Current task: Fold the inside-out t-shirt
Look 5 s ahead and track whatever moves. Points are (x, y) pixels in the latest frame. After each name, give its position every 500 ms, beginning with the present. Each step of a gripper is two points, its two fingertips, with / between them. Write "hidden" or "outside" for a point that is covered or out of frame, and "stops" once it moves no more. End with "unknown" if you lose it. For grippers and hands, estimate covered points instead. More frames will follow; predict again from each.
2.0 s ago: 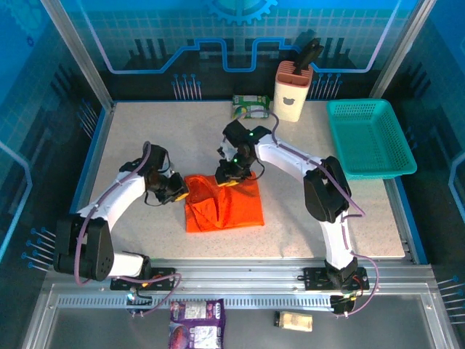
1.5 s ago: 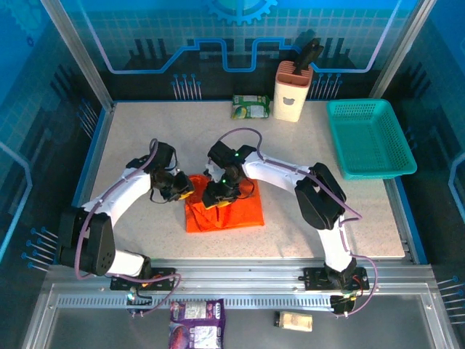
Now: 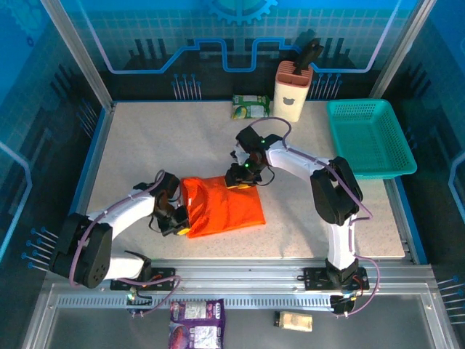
orange t-shirt: (223, 204) (223, 205) (223, 205) (224, 205) (224, 204) (233, 201) (242, 197) stops
robot's left gripper: (187, 231)/(187, 230) (183, 210)/(189, 207) (189, 185)/(194, 182) (185, 185)/(190, 182) (215, 209)/(218, 208) (207, 227)/(210, 225) (211, 197)/(213, 196) (212, 182)/(214, 180) (202, 175)/(209, 172) (209, 171)/(217, 168) (213, 169)/(220, 168)
robot's right gripper: (229, 187)/(238, 187) (237, 191)/(246, 192) (234, 184)/(243, 184) (233, 178)/(242, 179) (230, 182)/(239, 183) (242, 179)/(250, 180) (263, 202)/(272, 204) (251, 215)/(260, 218) (260, 177)/(269, 180) (265, 171)/(273, 174) (267, 167)/(275, 169)

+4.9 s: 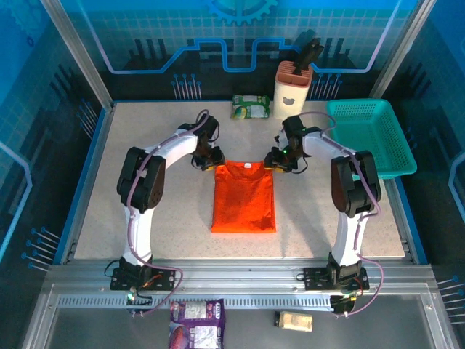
robot's left gripper: (213, 168)/(221, 166) (216, 167)/(216, 167) (212, 166)/(217, 165) (222, 187)/(226, 186) (247, 204)/(247, 204) (245, 208)/(245, 208) (246, 207)/(246, 207) (247, 200)/(247, 200) (244, 214)/(245, 214) stops
robot's right gripper: (267, 168)/(274, 170) (269, 166)/(269, 166) (269, 165)/(274, 167) (270, 197)/(276, 198) (267, 207)/(273, 208) (271, 208)/(272, 208) (276, 209)/(276, 209) (274, 208)/(281, 208) (274, 216)/(278, 217) (281, 217)/(281, 217) (280, 221)/(283, 221)

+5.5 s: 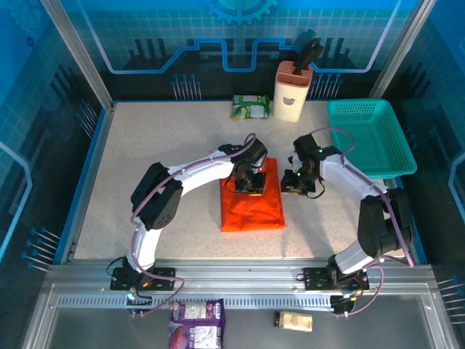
robot's left gripper: (259, 194)/(259, 194) (256, 199)/(256, 199) (256, 199)/(256, 199) (256, 199)/(256, 199) (256, 199)/(256, 199) (250, 198)/(251, 198) (215, 163)/(222, 161) (212, 167)/(220, 165) (214, 170)/(221, 168) (220, 169)/(221, 169) (222, 168)/(222, 168)
robot's right gripper: (284, 191)/(290, 193) (274, 174)/(282, 175) (270, 170)/(278, 171) (270, 170)/(278, 171) (268, 171)/(273, 171) (268, 170)/(269, 170) (268, 171)/(269, 171) (269, 172)/(270, 172) (270, 173)/(270, 173) (270, 173)/(270, 173) (268, 170)/(276, 170)

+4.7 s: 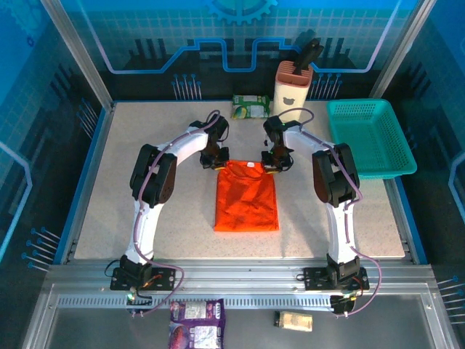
orange t-shirt: (247, 197) (247, 197) (246, 198) (246, 198) (246, 183) (242, 141) (242, 111) (236, 159) (235, 188) (231, 184) (228, 176)
robot's left gripper: (221, 169)/(221, 169) (222, 168)/(222, 168) (222, 168)/(222, 168) (222, 168)/(222, 168) (220, 160)/(220, 160) (219, 112)/(219, 112) (216, 97)/(216, 97) (215, 148)/(215, 148) (211, 195)/(211, 195) (203, 183)/(203, 183) (209, 165)/(209, 165)
robot's right gripper: (269, 173)/(271, 173) (267, 163)/(276, 163) (267, 169)/(276, 169) (268, 169)/(269, 170) (269, 158)/(269, 158) (266, 112)/(267, 111) (272, 89)/(272, 89) (260, 153)/(261, 153) (263, 196)/(263, 196) (253, 175)/(254, 175) (250, 161)/(250, 161)

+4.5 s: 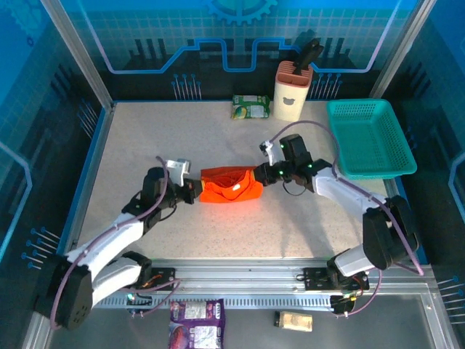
orange t-shirt: (231, 184) (228, 176) (225, 167) (222, 159) (240, 197) (239, 186) (239, 175) (237, 178) (236, 180) (240, 174) (240, 174)
robot's left gripper: (203, 182)/(203, 182) (209, 165)/(209, 165) (195, 161)/(195, 161) (198, 169)/(199, 168) (215, 207)/(215, 207) (213, 177)/(213, 177) (215, 172)/(215, 172) (213, 169)/(213, 169) (215, 171)/(215, 171) (216, 165)/(217, 165) (216, 165)/(217, 165)
robot's right gripper: (253, 175)/(254, 174) (249, 161)/(250, 161) (242, 142)/(242, 142) (245, 148)/(246, 148) (260, 196)/(261, 196) (263, 176)/(264, 176) (263, 169)/(263, 169) (259, 184)/(259, 184) (261, 189)/(263, 190) (250, 162)/(259, 159) (235, 174)/(242, 168)

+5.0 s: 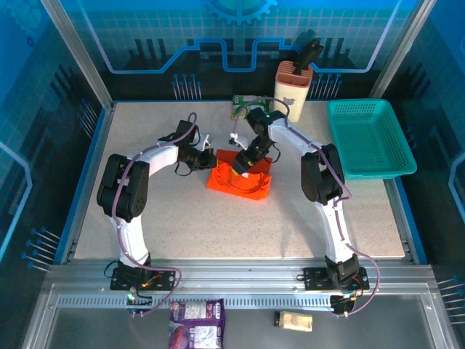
orange t-shirt: (240, 174) (240, 176) (239, 182) (233, 196) (231, 198) (230, 200) (230, 195) (230, 191) (230, 194) (230, 199) (228, 199)
robot's left gripper: (216, 165)/(217, 165) (217, 165)/(217, 165) (218, 165)/(221, 165) (218, 151)/(223, 151) (243, 164)/(245, 165) (246, 180)/(248, 180) (244, 186)/(246, 187) (241, 179)/(243, 179) (236, 168)/(240, 169) (241, 190)/(243, 191) (239, 174)/(242, 175)
robot's right gripper: (235, 174)/(242, 168) (238, 179)/(242, 176) (237, 186)/(237, 186) (225, 208)/(225, 208) (223, 203)/(223, 202) (227, 206)/(228, 206) (232, 183)/(232, 183) (232, 182)/(232, 182) (229, 192)/(229, 191) (231, 190)/(232, 190) (229, 188)/(230, 187)

